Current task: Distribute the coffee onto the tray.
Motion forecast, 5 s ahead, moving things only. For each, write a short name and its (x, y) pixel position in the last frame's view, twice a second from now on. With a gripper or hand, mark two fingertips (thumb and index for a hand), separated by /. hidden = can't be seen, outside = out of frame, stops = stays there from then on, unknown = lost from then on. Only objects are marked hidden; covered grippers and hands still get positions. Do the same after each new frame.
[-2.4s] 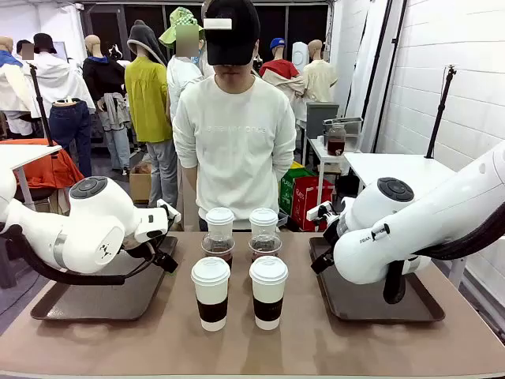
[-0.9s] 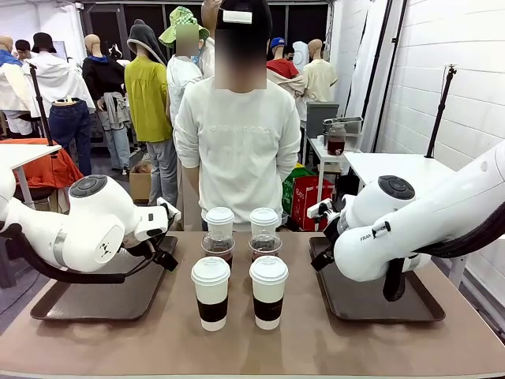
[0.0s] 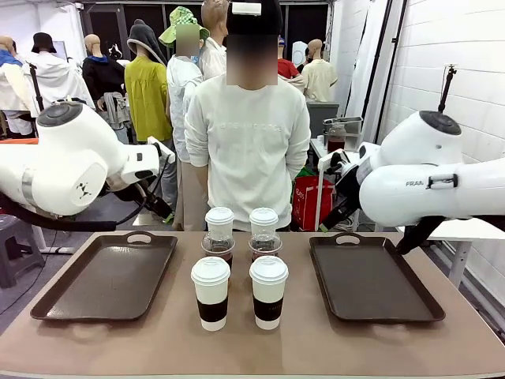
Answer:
white paper cup with black sleeve: (220, 236) (220, 236) (220, 236) (220, 236) (220, 236) (220, 236) (220, 236) (219, 234) (204, 212) (159, 203) (121, 215)
hand on the left: outside outside outside outside outside (211, 214)/(203, 226) (216, 235)/(200, 248) (220, 233)/(202, 243) (210, 211)/(194, 225) (171, 203)/(146, 213) (135, 217)/(110, 220)
robot's left gripper: (172, 220)/(149, 204) (171, 215)/(147, 200) (165, 203)/(145, 189) (157, 194)/(137, 183) stops
robot's right gripper: (345, 212)/(324, 227) (346, 207)/(326, 223) (346, 193)/(330, 208) (352, 188)/(337, 202) (350, 189)/(336, 203) (351, 188)/(337, 202) (351, 188)/(337, 202) (351, 188)/(337, 202) (351, 188)/(337, 203) (342, 189)/(337, 205) (335, 204)/(337, 220)

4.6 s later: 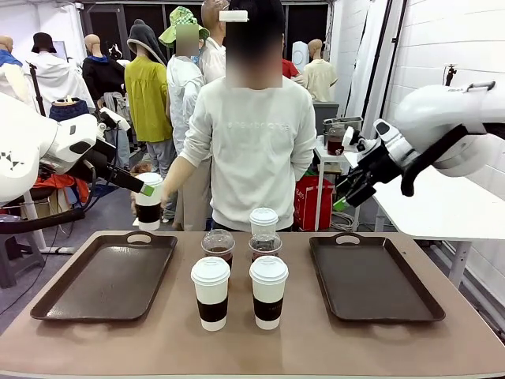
white paper cup with black sleeve: (148, 202) (114, 218) (110, 228) stops
hand on the left: (163, 203)/(135, 212) (129, 221)/(104, 222) (125, 233)/(106, 228) (129, 226)/(113, 216) (228, 211)/(224, 217) (218, 222)/(211, 228) (213, 227)/(205, 234) (215, 225)/(209, 232) (220, 224)/(213, 231) (238, 218)/(227, 227) (268, 210)/(250, 221)
robot's right gripper: (340, 191)/(336, 207) (336, 207)/(338, 222) (340, 210)/(341, 226) (334, 211)/(335, 227) (320, 226)/(323, 243) (311, 239)/(315, 254) (305, 244)/(308, 258) (306, 243)/(309, 258) (297, 248)/(300, 262) (290, 253)/(293, 269) (283, 257)/(287, 274)

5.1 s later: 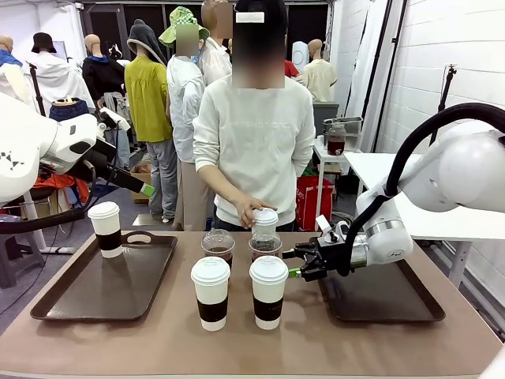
white paper cup with black sleeve: (264, 236) (263, 235) (241, 210) (189, 199) (133, 224) (102, 236) (91, 244) (90, 245) stops
clear plastic cup of iced coffee: (265, 260) (265, 260) (265, 260) (265, 260) (265, 260) (265, 260) (265, 257) (275, 240) (284, 224) (302, 213) (324, 212)
hand on the left: (275, 208)/(254, 220) (266, 210)/(256, 222) (241, 182)/(234, 197) (200, 170)/(178, 180) (149, 198)/(117, 202) (120, 214)/(86, 211) (117, 223)/(89, 219) (157, 217)/(138, 218) (196, 211)/(187, 218) (220, 208)/(217, 217) outside
robot's right gripper: (282, 257)/(286, 274) (278, 257)/(280, 273) (276, 256)/(278, 271) (272, 259)/(274, 275) (266, 259)/(269, 274) (263, 259)/(266, 274) (260, 261)/(262, 272) (260, 261)/(262, 270) (270, 234)/(271, 241) (297, 215)/(297, 222) (327, 212)/(327, 219)

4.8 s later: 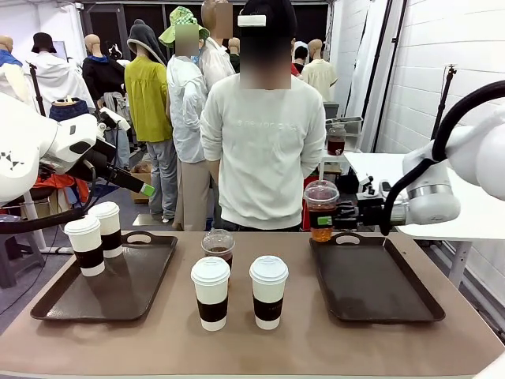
white paper cup with black sleeve: (268, 292) (268, 292) (268, 292) (268, 292) (268, 292) (268, 292) (282, 263) (255, 216) (189, 214) (151, 224) (147, 231)
clear plastic cup of iced coffee: (321, 211) (328, 214) (334, 218) (339, 223) (340, 229) stops
hand on the left: outside outside outside (226, 219)/(221, 228) (254, 222)/(245, 234) (276, 263)/(249, 281) (289, 253)/(274, 271) (260, 213)/(256, 223) (200, 207)/(180, 216) (167, 219)/(137, 225) (173, 224)/(144, 235)
robot's right gripper: (316, 214)/(316, 221) (336, 214)/(335, 222) (337, 220)/(336, 228) (336, 225)/(335, 233) (338, 231)/(336, 238) (337, 233)/(335, 240) (335, 234)/(334, 241) (338, 233)/(335, 242) (344, 233)/(341, 242) (353, 236)/(350, 245) (356, 238)/(353, 246)

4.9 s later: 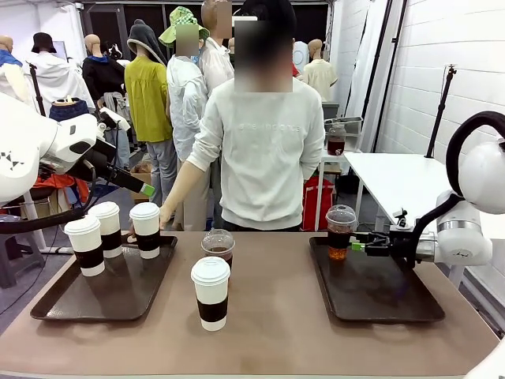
white paper cup with black sleeve: (211, 293) (211, 293) (211, 293) (211, 293) (211, 293) (211, 293) (211, 293) (211, 293) (211, 293) (211, 293) (218, 277)
hand on the left: (163, 227)/(130, 238) (213, 212)/(201, 219) (222, 217)/(217, 224) (216, 226)/(210, 233) (216, 226)/(210, 234) (214, 226)/(208, 234) (211, 227)/(204, 235) (208, 227)/(201, 236) (208, 227)/(202, 235) (210, 227)/(204, 233) (207, 222)/(201, 228)
hand on the right: outside outside outside outside outside outside outside (305, 212)/(311, 221) (273, 231)/(278, 243) (234, 254)/(238, 270) (229, 248)/(231, 263)
robot's right gripper: (357, 238)/(353, 246) (356, 238)/(352, 247) (356, 238)/(352, 246) (357, 238)/(355, 248) (354, 248)/(354, 259) (339, 250)/(341, 263) (323, 253)/(326, 267) (311, 254)/(315, 269) (294, 253)/(295, 268) (274, 248)/(273, 263) (272, 247)/(272, 261)

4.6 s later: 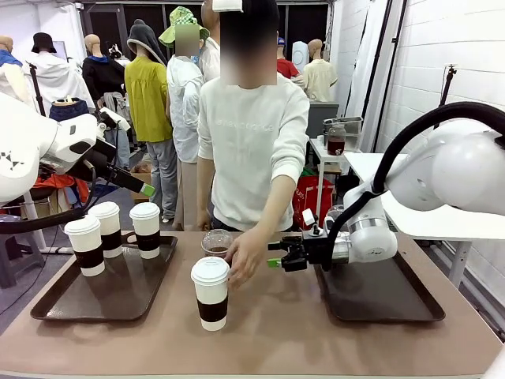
white paper cup with black sleeve: (211, 293) (219, 274) (227, 254) (224, 202) (215, 179) (183, 177) (124, 208) (72, 257) (68, 266) stops
hand on the left: (210, 227)/(204, 232) (207, 220)/(200, 227) (203, 214)/(196, 222) (213, 170)/(197, 184) (216, 157)/(202, 170) (187, 152)/(170, 165) (136, 180)/(104, 191) (89, 234)/(44, 239) (93, 233)/(49, 236) (144, 178)/(119, 170) (223, 203)/(216, 210)
hand on the right: (226, 259)/(230, 276) (229, 245)/(232, 260) (233, 232)/(234, 245) (229, 187)/(225, 197) (221, 166)/(212, 175) (244, 184)/(239, 196) (277, 206)/(277, 217) (295, 222)/(300, 230) (294, 221)/(299, 231) (298, 221)/(302, 231) (305, 223)/(308, 233)
robot's right gripper: (269, 248)/(269, 263) (278, 246)/(277, 260) (301, 244)/(301, 258) (307, 246)/(308, 259) (307, 246)/(308, 259) (305, 246)/(307, 260) (292, 244)/(292, 258) (276, 249)/(275, 263) (256, 253)/(255, 267) (242, 251)/(241, 265) (235, 255)/(234, 269)

